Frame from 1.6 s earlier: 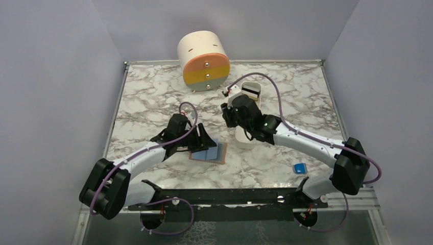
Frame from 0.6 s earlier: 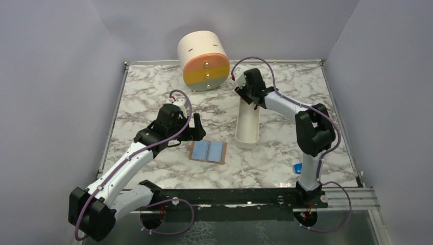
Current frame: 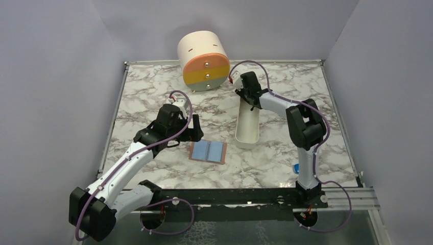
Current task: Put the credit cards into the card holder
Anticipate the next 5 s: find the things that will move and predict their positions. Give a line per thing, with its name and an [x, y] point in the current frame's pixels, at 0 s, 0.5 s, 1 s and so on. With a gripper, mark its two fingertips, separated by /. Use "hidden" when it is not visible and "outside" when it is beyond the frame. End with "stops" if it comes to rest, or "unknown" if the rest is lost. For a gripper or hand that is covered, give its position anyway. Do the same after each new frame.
brown card holder with blue pockets: [208, 152] [208, 152] [208, 152] [208, 152] [210, 151] [215, 151] stops
gold card with black stripe: hidden hidden hidden hidden [246, 97] [238, 115] [224, 141] [221, 147] stops
robot's left gripper: [184, 132]/[202, 134] [186, 133]/[204, 134] [186, 134]/[204, 134] [186, 142]/[203, 140] [190, 151]/[203, 148] [196, 155]/[206, 151] [200, 154]/[203, 153] [204, 145]/[206, 144] [202, 148]/[203, 147] [200, 151]/[201, 151] [199, 153]/[200, 153]
robot's right gripper: [249, 97]/[253, 92] [249, 93]/[253, 89] [250, 91]/[252, 89] [251, 88]/[253, 87] [252, 85]/[253, 85] [240, 113]/[240, 113] [225, 139]/[226, 139] [222, 145]/[223, 145] stops

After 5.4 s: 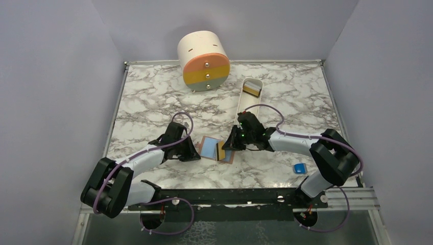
robot's left gripper: [199, 157]/[200, 157] [199, 158]/[201, 157] [193, 143]/[202, 141] [197, 145]/[198, 145] [197, 153]/[197, 153] stops

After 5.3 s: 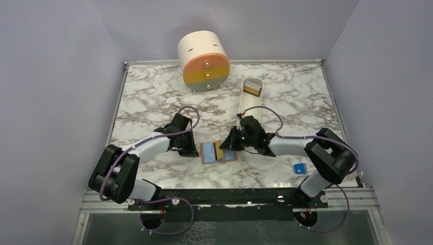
robot's left gripper: [198, 155]/[198, 155] [198, 156]/[198, 156] [198, 157]/[198, 157] [199, 157]/[199, 157] [199, 157]/[200, 157] [199, 153]/[199, 153] [194, 144]/[201, 143] [189, 134]/[206, 133] [183, 132]/[201, 131] stops
robot's right gripper: [221, 146]/[222, 146] [219, 145]/[221, 146] [222, 149]/[224, 149] [217, 150]/[220, 150] [213, 152]/[216, 151] [210, 144]/[217, 141] [234, 98]/[241, 94] [249, 92]/[255, 86] [251, 93]/[255, 87] [252, 91]/[256, 85] [252, 88]/[255, 84]

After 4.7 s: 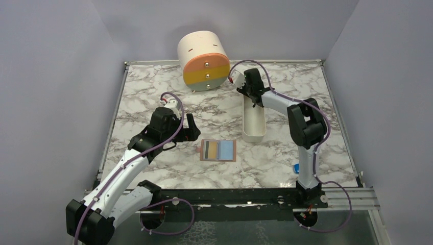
gold card with black stripe: hidden hidden [252, 99] [252, 99] [252, 97] [253, 93] [254, 92] [251, 94] [240, 109] [231, 122] [229, 124]
black card: hidden hidden hidden hidden hidden hidden hidden [246, 98] [238, 113] [229, 129] [229, 131]
black card: hidden hidden hidden hidden hidden hidden hidden [245, 97] [235, 110] [225, 124] [224, 125]
robot's left gripper: [181, 132]/[199, 132] [181, 132]/[199, 132] [181, 132]/[199, 132] [181, 132]/[199, 132] [181, 133]/[200, 132] [181, 133]/[200, 133] [182, 135]/[200, 134] [189, 138]/[203, 137] [207, 127]/[212, 126] [212, 120]/[214, 117] [214, 119]/[215, 117]
robot's right gripper: [252, 91]/[256, 85] [253, 84]/[254, 82] [252, 87]/[254, 85] [252, 90]/[256, 84] [254, 86]/[255, 84] [256, 85]/[256, 84] [257, 85]/[257, 84] [254, 87]/[254, 86] [240, 113]/[241, 113] [235, 120]/[235, 120] [234, 123]/[234, 124]

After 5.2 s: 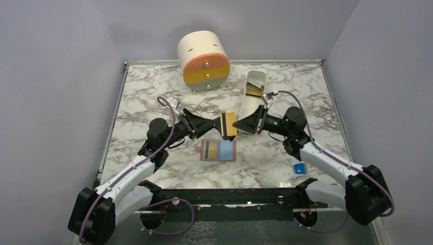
gold card with black stripe: [229, 125] [229, 119] [234, 108] [245, 92] [249, 95] [252, 104] stops
black card: [229, 132] [231, 141] [232, 143] [234, 145] [235, 146] [235, 146] [235, 146] [235, 146] [234, 145] [233, 146] [232, 150]
black card: [225, 128] [225, 125] [233, 128] [236, 129] [233, 127] [230, 125] stops
black card: [224, 126] [223, 122] [229, 112] [242, 95] [249, 99] [253, 108] stops
robot's left gripper: [214, 124]/[215, 121] [206, 129]/[211, 123] [207, 129]/[212, 124] [206, 134]/[212, 129] [204, 137]/[211, 133] [203, 138]/[210, 135] [214, 142]/[220, 140] [222, 147]/[228, 145] [226, 146]/[231, 145] [231, 145]/[231, 145] [225, 143]/[225, 143]
robot's right gripper: [233, 124]/[233, 124] [232, 119]/[233, 119] [235, 118]/[236, 118] [249, 88]/[249, 88] [252, 98]/[255, 99] [251, 101]/[258, 101] [242, 136]/[247, 136] [242, 149]/[246, 149] [240, 147]/[244, 147] [241, 148]/[244, 148] [234, 139]/[238, 135]

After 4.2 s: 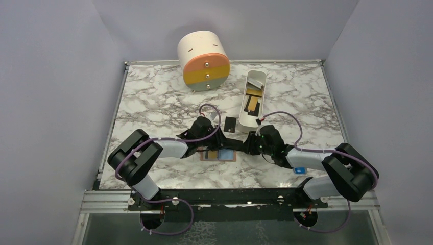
black card: [234, 144] [233, 148] [231, 151] [231, 154] [230, 150] [229, 144] [228, 134] stops
robot's left gripper: [229, 146]/[232, 145] [231, 144]/[231, 144] [224, 147]/[224, 147] [224, 155]/[224, 155] [222, 153]/[224, 155] [211, 135]/[218, 134] [217, 134]/[220, 131] [220, 131]/[222, 129] [216, 130]/[218, 126] [219, 130]/[221, 128] [222, 128]/[222, 128]
robot's right gripper: [240, 147]/[243, 147] [239, 144]/[243, 143] [233, 141]/[237, 134] [232, 153]/[233, 146] [232, 156]/[232, 155] [231, 142]/[232, 142] [231, 130]/[231, 130] stops

